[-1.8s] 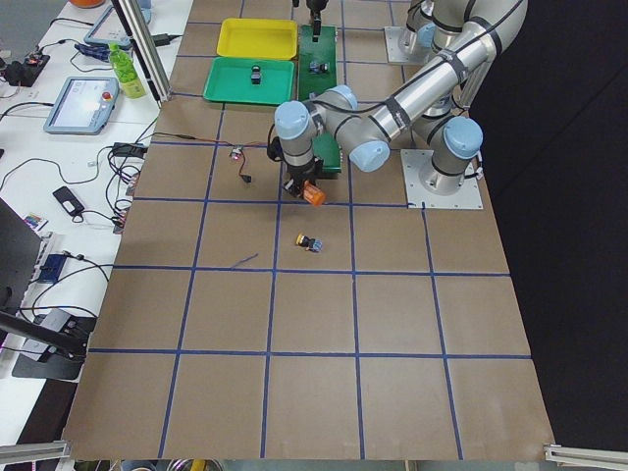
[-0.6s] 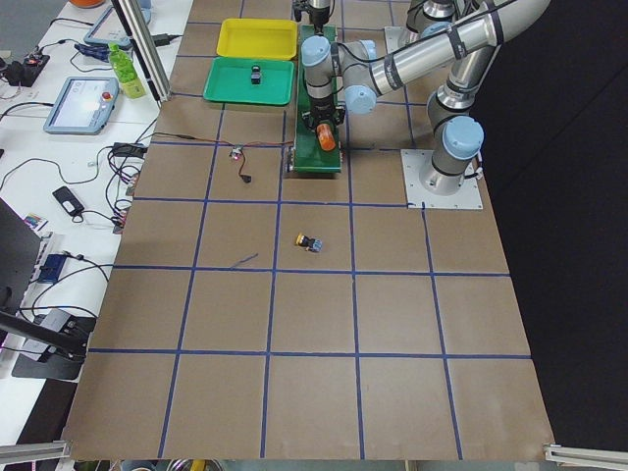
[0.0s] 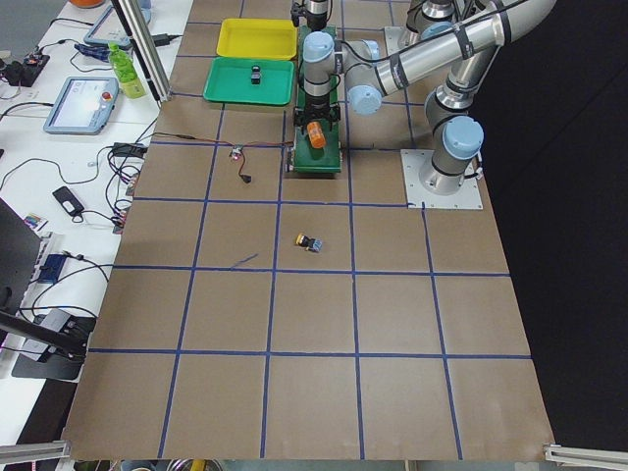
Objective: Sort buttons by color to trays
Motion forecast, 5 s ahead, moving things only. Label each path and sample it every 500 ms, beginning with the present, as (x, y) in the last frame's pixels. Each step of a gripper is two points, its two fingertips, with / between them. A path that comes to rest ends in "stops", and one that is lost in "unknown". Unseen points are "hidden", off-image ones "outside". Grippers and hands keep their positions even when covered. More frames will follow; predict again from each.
orange cylinder: (316, 134) (316, 131) (317, 127) (317, 124) (317, 122) (318, 120) (318, 117) (319, 115) hidden hidden hidden
yellow push button with blue base: (309, 242) (309, 242) (309, 242) (309, 242) (309, 241) (309, 215) (310, 189) (312, 164) (318, 142) (321, 132) (322, 132)
green push button: hidden hidden (295, 44) (281, 50) (264, 57) (267, 62) (270, 66) stops
robot's left gripper: (305, 133)/(330, 130) (299, 169)/(323, 159) (292, 212)/(317, 199) (297, 251)/(317, 232) (304, 255)/(319, 235) (308, 249)/(315, 239) (303, 218)/(312, 210) (308, 163)/(318, 157) (315, 135)/(327, 133) (314, 139)/(327, 137) (298, 128)/(323, 126)
robot's right gripper: (317, 61)/(316, 48) (315, 61)/(314, 53) (300, 51)/(298, 45) (265, 54)/(264, 47) (259, 59)/(258, 51) (263, 52)/(260, 38) (287, 41)/(282, 27) (304, 45)/(300, 32) (306, 48)/(302, 34) (309, 56)/(306, 44) (315, 63)/(312, 50)

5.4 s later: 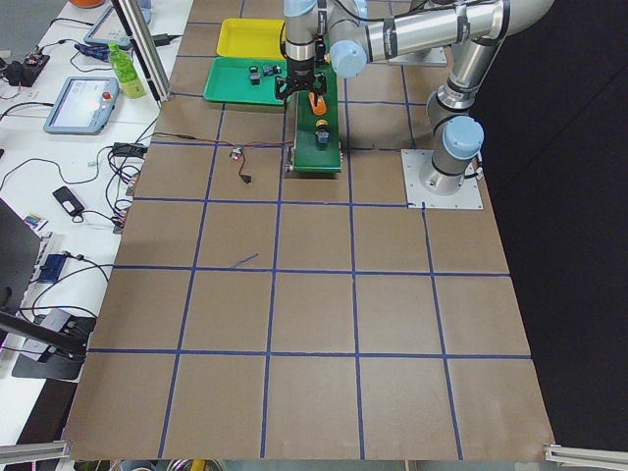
orange cylinder: (317, 102) (317, 99) (317, 96) (317, 94) (317, 91) (317, 88) (317, 85) (317, 82) (317, 79) (317, 77) (317, 74)
yellow push button with blue base: (322, 132) (322, 129) (322, 126) (322, 123) (322, 120) (322, 117) (322, 114) (322, 110) (322, 107) (322, 103) (322, 100)
yellow push button with black body: hidden hidden (281, 36) (264, 36) (257, 37) stops
robot's left gripper: (288, 110)/(315, 107) (288, 79)/(314, 69) (301, 79)/(316, 62) (307, 83)/(312, 64) (306, 84)/(309, 64) (305, 80)/(308, 60) (301, 78)/(302, 59) stops
robot's right gripper: (319, 66)/(316, 53) (311, 59)/(310, 53) (279, 41)/(278, 36) (258, 35)/(257, 30) (258, 35)/(255, 24) (269, 26)/(266, 15) (296, 24)/(291, 13) (320, 38)/(315, 27) (322, 43)/(317, 32) (326, 47)/(314, 37) (331, 48)/(312, 43)

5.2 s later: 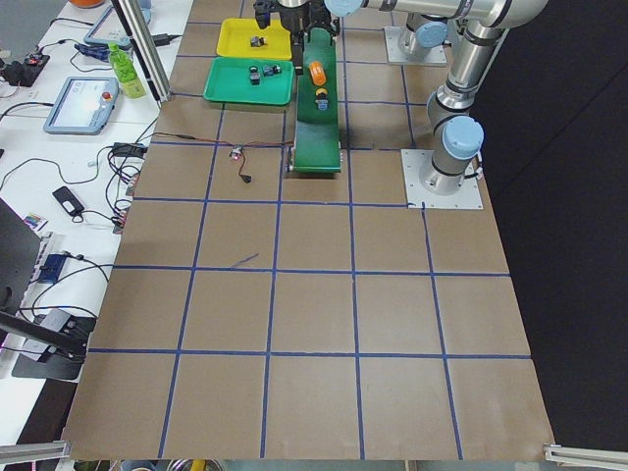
orange cylinder: (317, 73) (317, 70) (317, 67) (317, 65) (317, 62) (317, 60) (317, 57) (317, 55) (317, 53) stops
yellow push button with blue base: (322, 99) (322, 96) (322, 93) (322, 90) (322, 88) (322, 85) (322, 82) (322, 79) (322, 76) stops

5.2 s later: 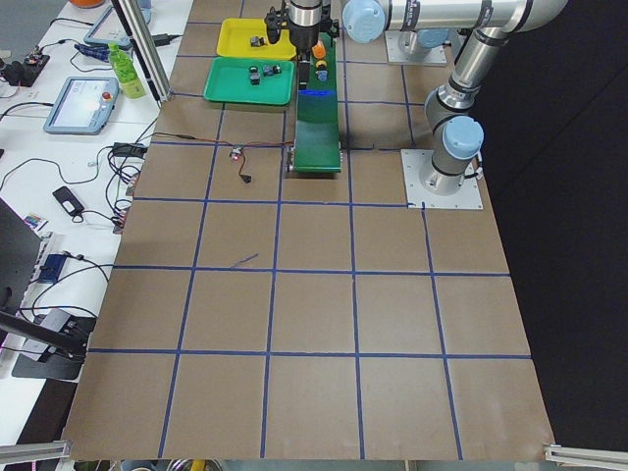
orange cylinder: (318, 48) (318, 46) (318, 44) (318, 42) (318, 40) (318, 38) (318, 36) (318, 35) (318, 33) stops
yellow push button with blue base: (322, 71) (322, 68) (322, 65) (322, 63) (322, 61) (322, 59) (322, 57) (322, 55) (322, 53) (322, 50) hidden
robot's left gripper: (302, 89)/(301, 68) (298, 88)/(297, 66) (278, 81)/(279, 60) (277, 86)/(279, 66) (277, 82)/(279, 62) (274, 80)/(277, 60) (279, 81)/(281, 62) (281, 82)/(284, 63) (280, 83)/(283, 64) stops

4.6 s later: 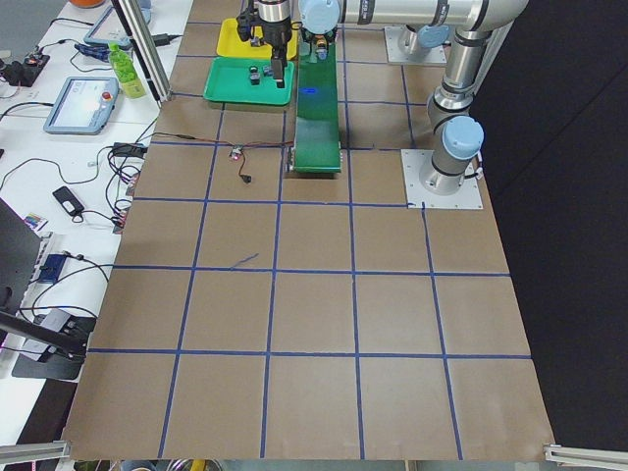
orange cylinder: (318, 30) (318, 28) (318, 26) (318, 25) hidden (304, 20) stops
yellow push button with blue base: (322, 49) hidden hidden hidden hidden hidden hidden hidden (275, 42) stops
robot's right gripper: (329, 52)/(312, 52) (321, 51)/(313, 51) (302, 43)/(294, 43) (278, 39)/(271, 38) (281, 34)/(263, 33) (291, 4)/(271, 4) outside outside outside outside outside

